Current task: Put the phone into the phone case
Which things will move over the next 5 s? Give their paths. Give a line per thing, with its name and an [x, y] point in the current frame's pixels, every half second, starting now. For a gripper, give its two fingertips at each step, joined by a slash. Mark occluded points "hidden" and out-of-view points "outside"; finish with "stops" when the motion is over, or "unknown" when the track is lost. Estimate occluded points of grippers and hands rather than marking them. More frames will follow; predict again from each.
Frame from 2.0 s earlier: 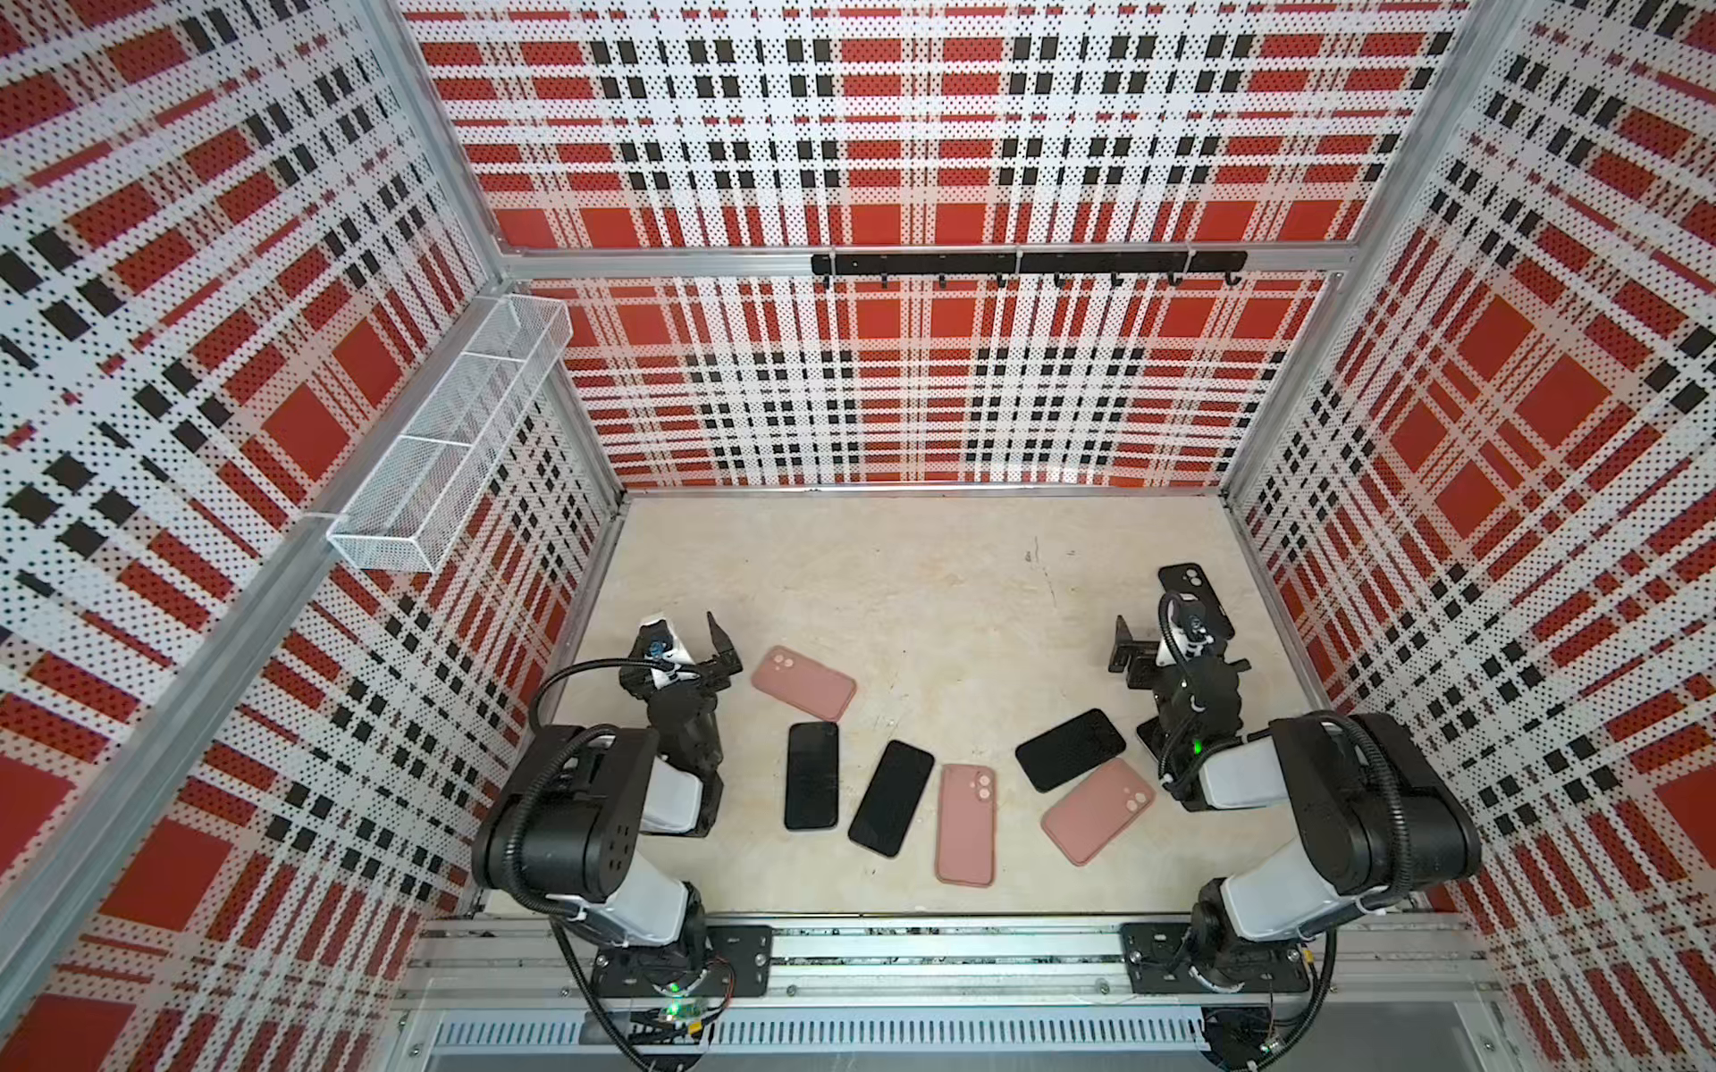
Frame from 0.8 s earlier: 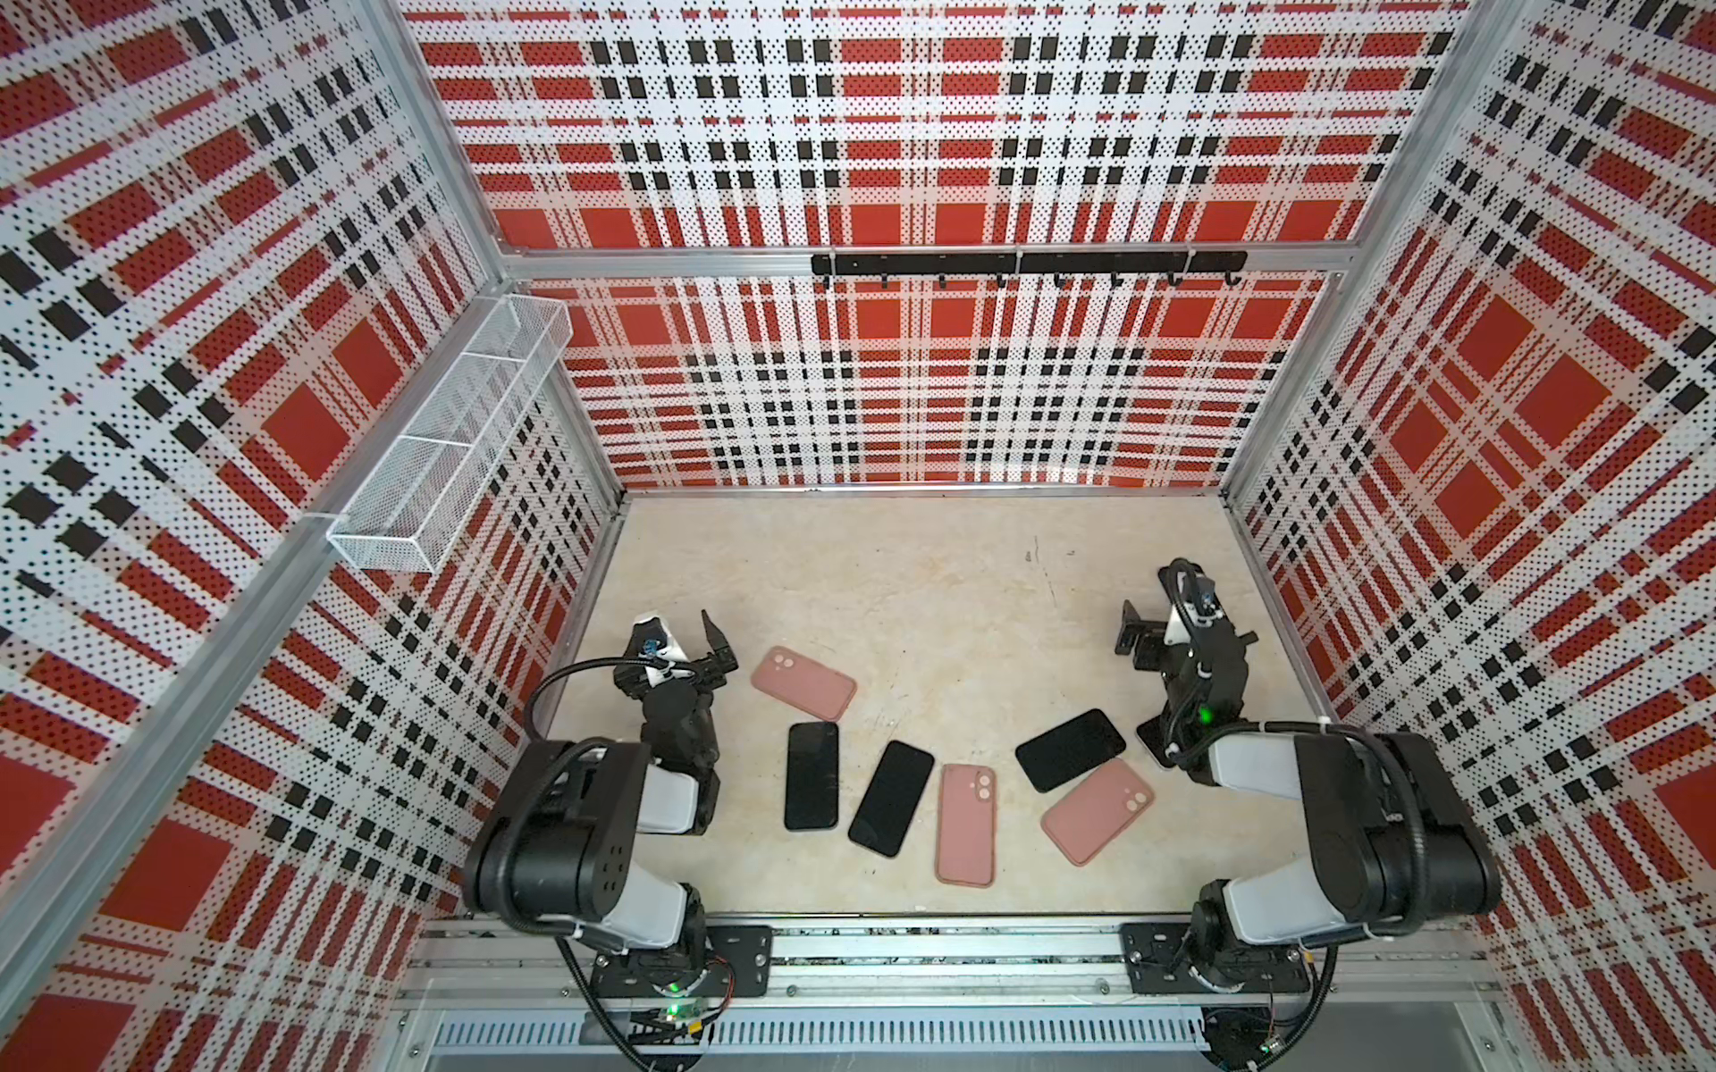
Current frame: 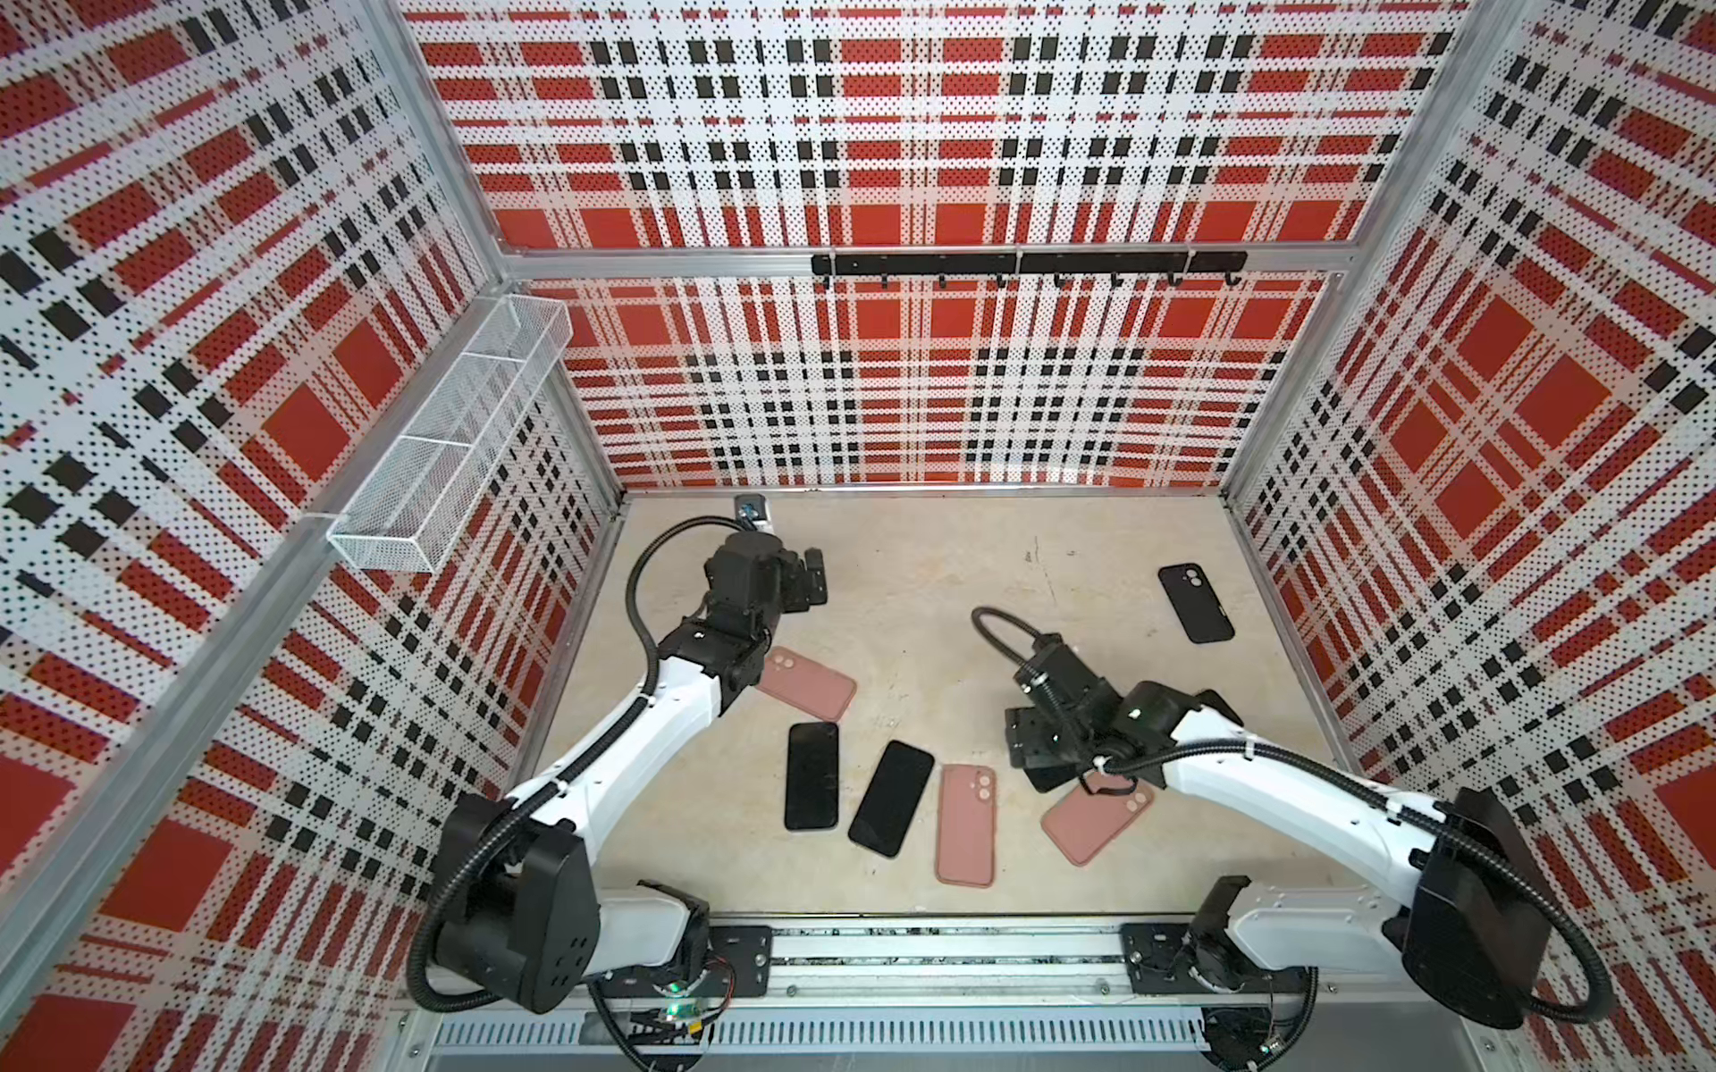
pink phone case: [965, 823] [965, 823] [968, 813] [988, 741] [983, 690] [964, 663] [947, 662] stops
robot's left gripper: [740, 558]/[809, 552] [729, 577]/[797, 573] [727, 577]/[795, 572] [724, 576]/[792, 571] [695, 582]/[761, 572] [689, 587]/[756, 576] [689, 587]/[756, 577] [687, 586]/[755, 575] [755, 625]/[819, 626] [792, 710]/[858, 716] [779, 760]/[845, 763]
robot's right gripper: [1010, 733]/[1063, 729] [988, 822]/[1009, 821] [993, 828]/[998, 828] [1005, 758]/[1007, 758] [1011, 633]/[1013, 632] [969, 638]/[969, 636] [950, 642]/[950, 635] [963, 646]/[967, 619] [1018, 622]/[1081, 591] [1077, 662]/[1148, 668] [1071, 658]/[1141, 666]

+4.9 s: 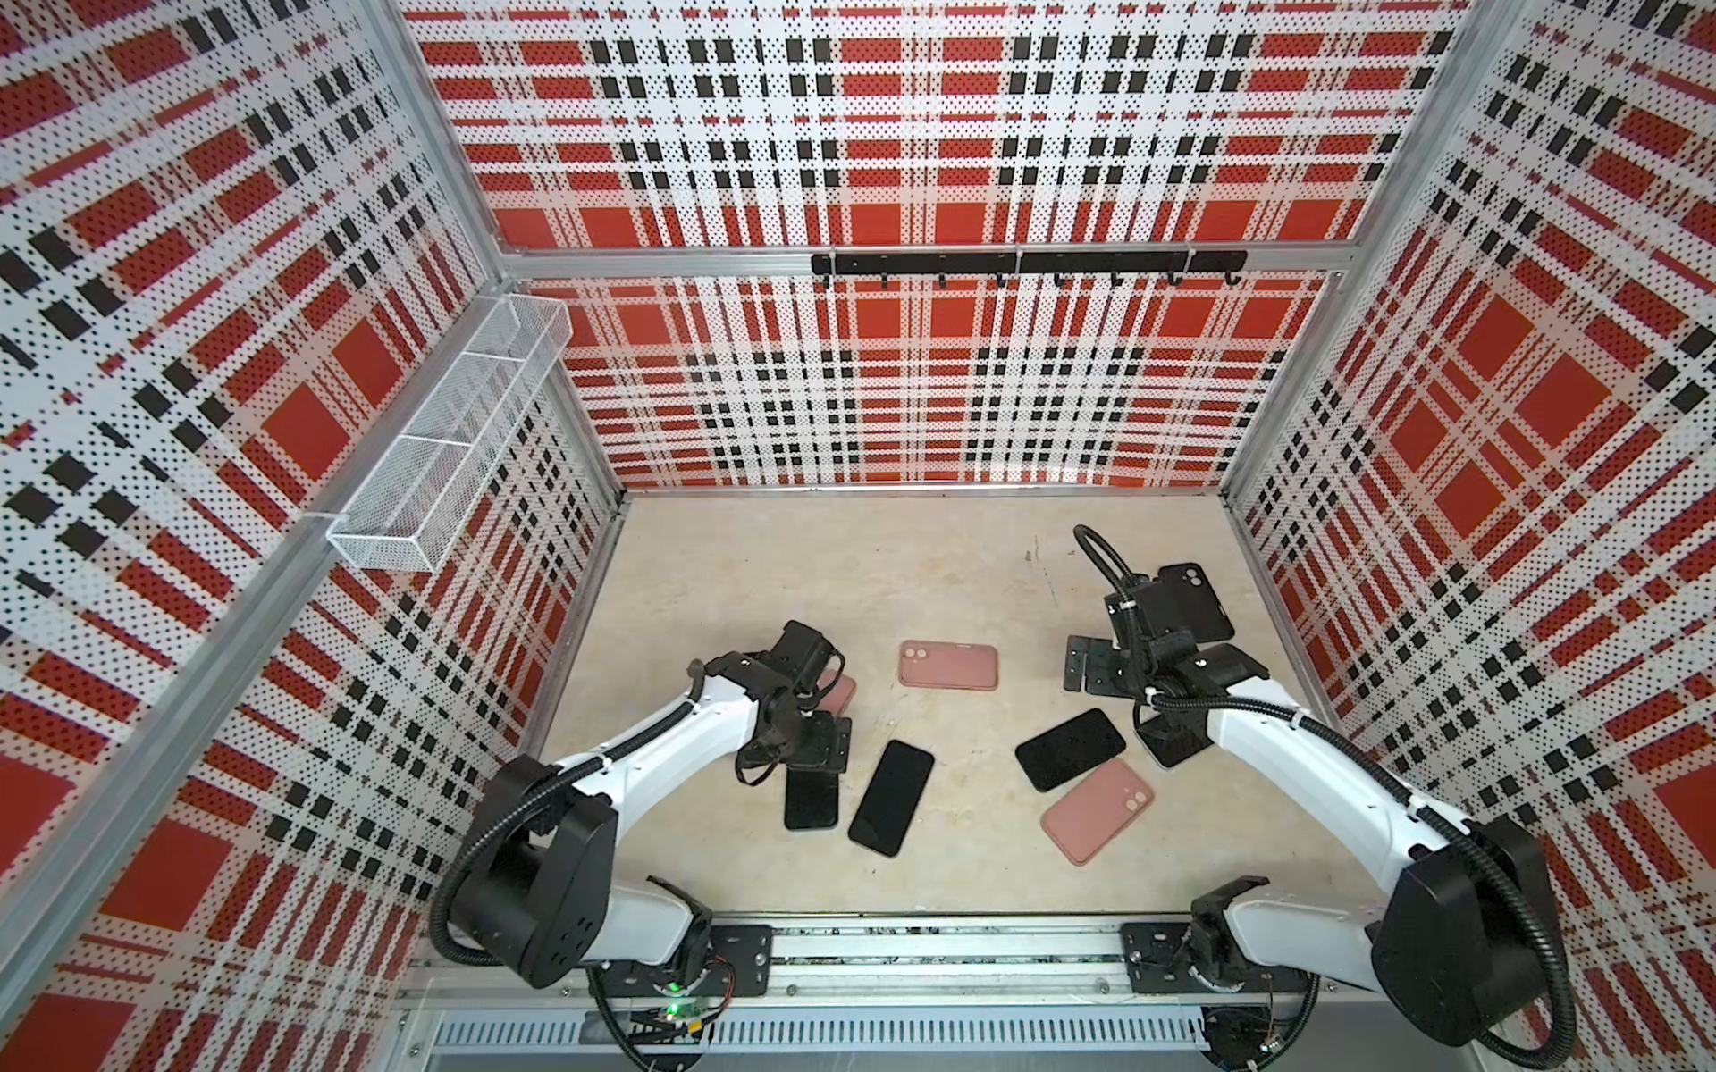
black phone: [812, 775] [812, 775] [812, 775] [810, 775] [824, 765] [845, 745] [871, 710] [898, 675] [915, 653] [921, 652] [935, 655]
robot's left gripper: [776, 759]/[843, 761] [779, 770]/[845, 775] [781, 774]/[844, 780] [788, 776]/[838, 780] [796, 766]/[845, 770] [831, 736]/[879, 737] [880, 698]/[918, 674] [902, 675]/[919, 635] [911, 676]/[925, 634] [915, 679]/[929, 637] [899, 651]/[932, 606]
robot's right gripper: [1071, 659]/[1142, 668] [1067, 656]/[1136, 665] [1066, 664]/[1134, 670] [1063, 665]/[1132, 671] [1038, 660]/[1095, 658] [998, 683]/[1038, 677] [965, 712]/[991, 706] [944, 693]/[968, 687] [931, 692]/[943, 687] [939, 688]/[942, 686] [966, 671]/[969, 670]

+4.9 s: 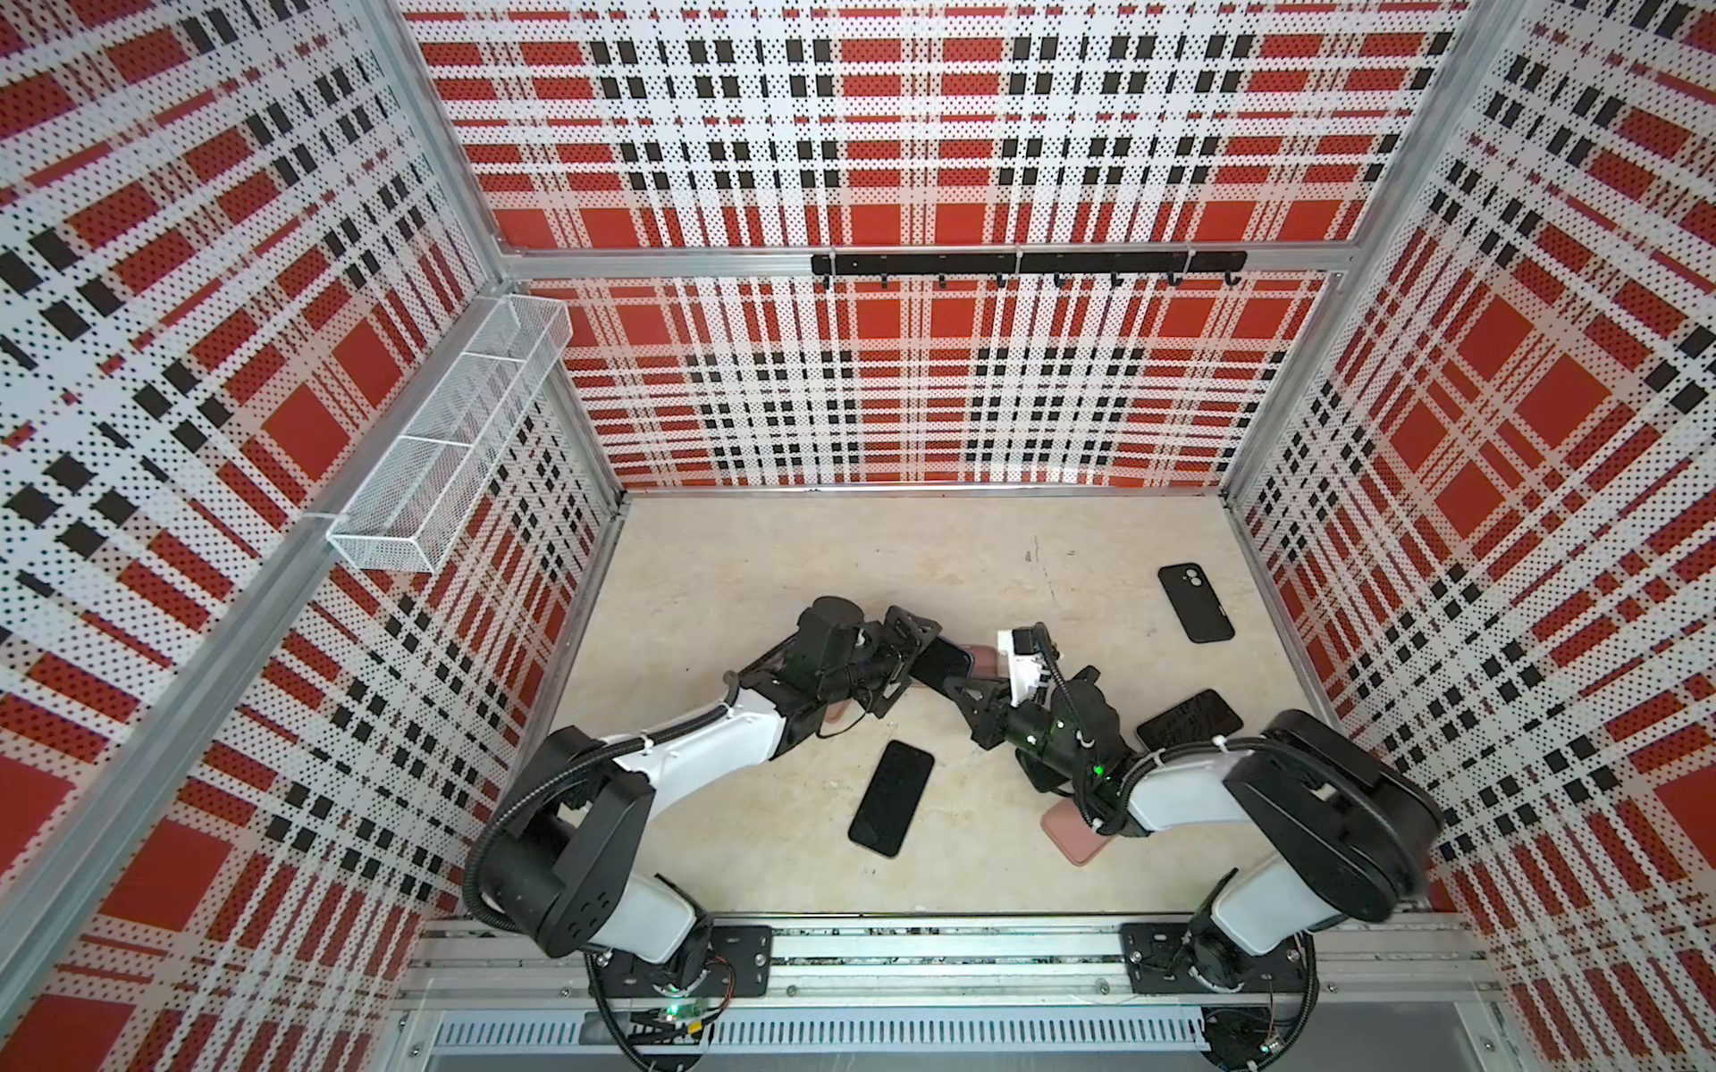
black phone: [928, 654] [964, 660] [1000, 666] [1013, 662] [998, 651] [998, 649] [985, 649] [966, 650] [955, 653] stops
robot's left gripper: [907, 674]/[935, 625] [860, 567]/[911, 548] [878, 621]/[922, 620] [884, 655]/[921, 654] [885, 663]/[912, 661] [895, 667]/[919, 665] stops
robot's right gripper: [948, 681]/[952, 680] [1049, 649]/[1054, 650] [1066, 663]/[1071, 665] [1035, 672]/[1039, 674] [1023, 652]/[1027, 654] [1022, 648]/[1025, 650] [1014, 651]/[1017, 653] [991, 654]/[994, 657] [980, 657]/[982, 659] [979, 659]/[984, 663] [992, 674]/[1007, 681]

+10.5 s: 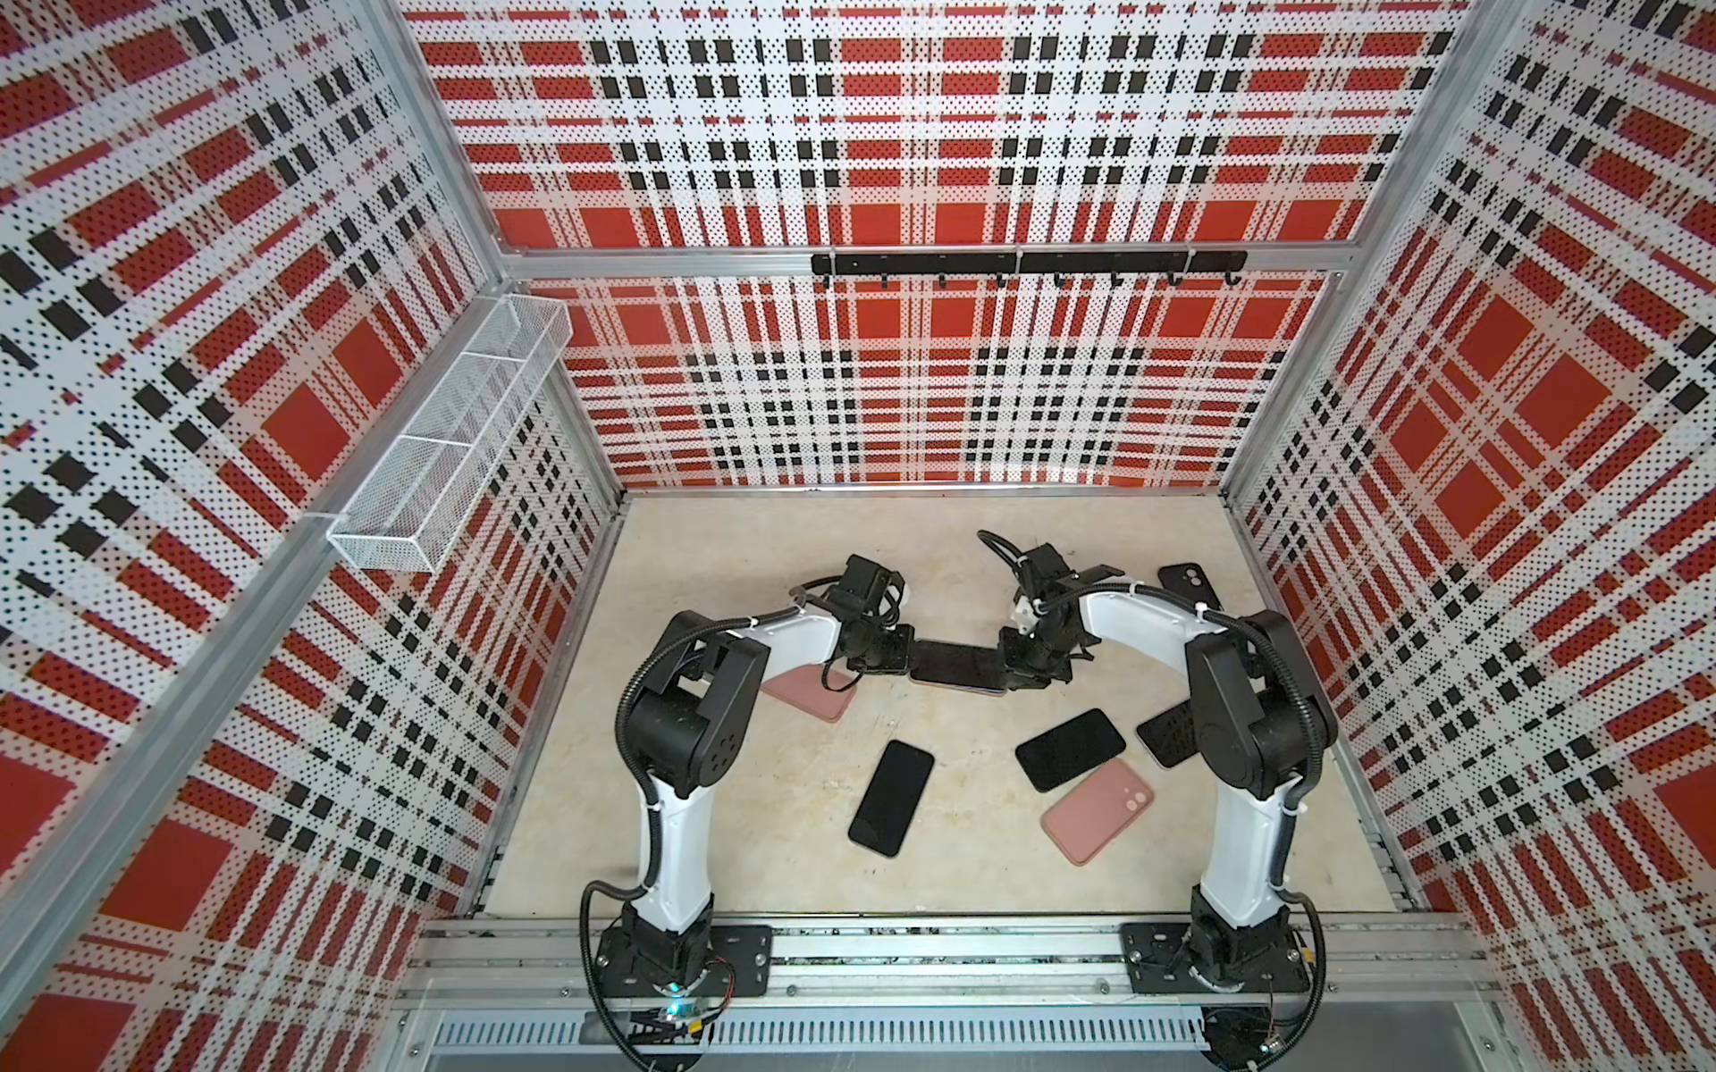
robot's left gripper: [912, 665]/[920, 665] [912, 665]/[921, 665] [912, 665]/[921, 665] [912, 665]/[921, 665] [911, 666]/[921, 666] [911, 666]/[921, 666] [911, 666]/[921, 666] [911, 666]/[921, 666] [866, 645]/[902, 645] [810, 588]/[850, 584] [808, 587]/[849, 583]
robot's right gripper: [1003, 684]/[1010, 685] [1006, 694]/[1009, 695] [1003, 699]/[1007, 700] [1004, 688]/[1009, 688] [1019, 638]/[1026, 639] [1009, 656]/[1016, 656] [1007, 658]/[1011, 658] [1003, 660]/[1010, 660] [964, 649]/[1008, 620] [981, 694]/[987, 637] [973, 693]/[974, 639]

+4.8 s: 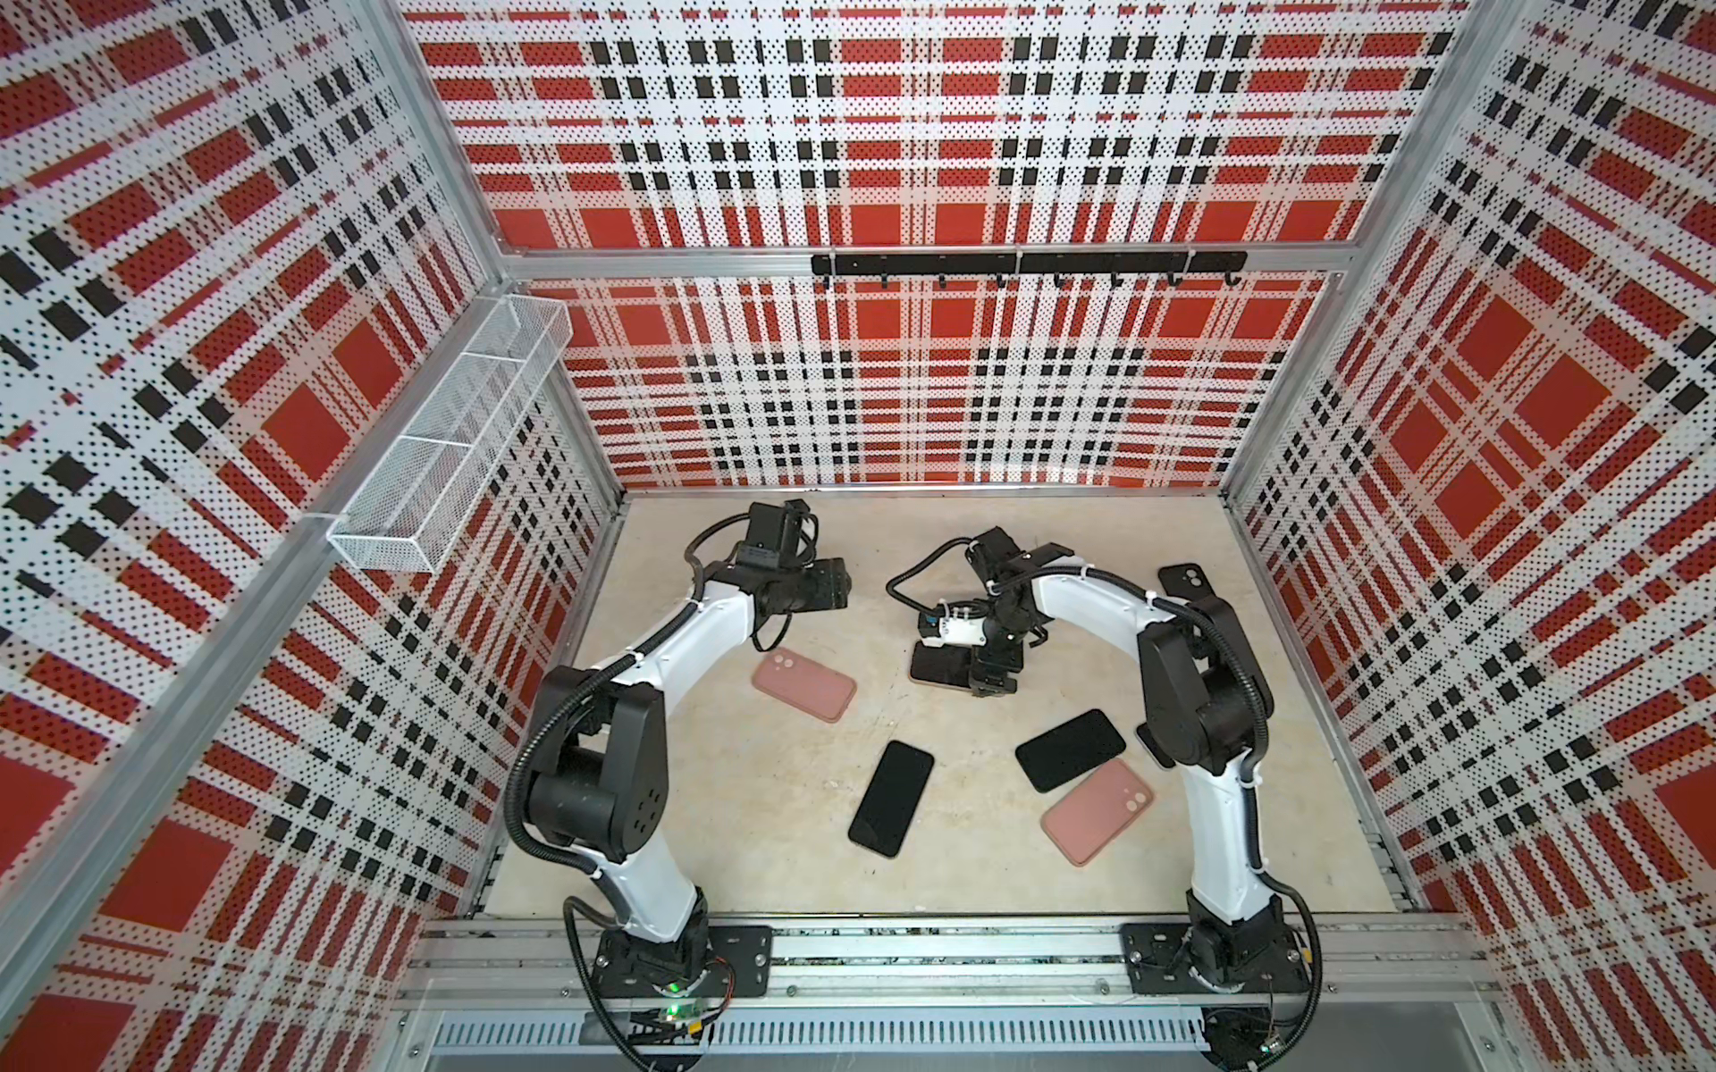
pink phone case: [960, 667] [960, 667] [963, 654] [1008, 574] [1025, 554] [1034, 560] stops
black phone: [960, 665] [960, 665] [963, 651] [1008, 571] [1025, 551] [1034, 557] stops
robot's left gripper: [809, 587]/[849, 583] [808, 587]/[848, 583] [809, 585]/[849, 581] [809, 583]/[849, 579] [812, 584]/[851, 580] [816, 588]/[855, 585] [884, 615]/[923, 626] [904, 588]/[942, 601] [879, 606]/[917, 618] stops
robot's right gripper: [976, 693]/[978, 638] [974, 694]/[975, 644] [975, 679]/[984, 639] [1004, 602]/[1041, 578] [1020, 573]/[1062, 569] [1012, 568]/[1067, 565] [1076, 587]/[1140, 593] [1106, 759]/[1160, 775] [1119, 828]/[1156, 849] [1117, 830]/[1143, 848] [1124, 799]/[1129, 802]

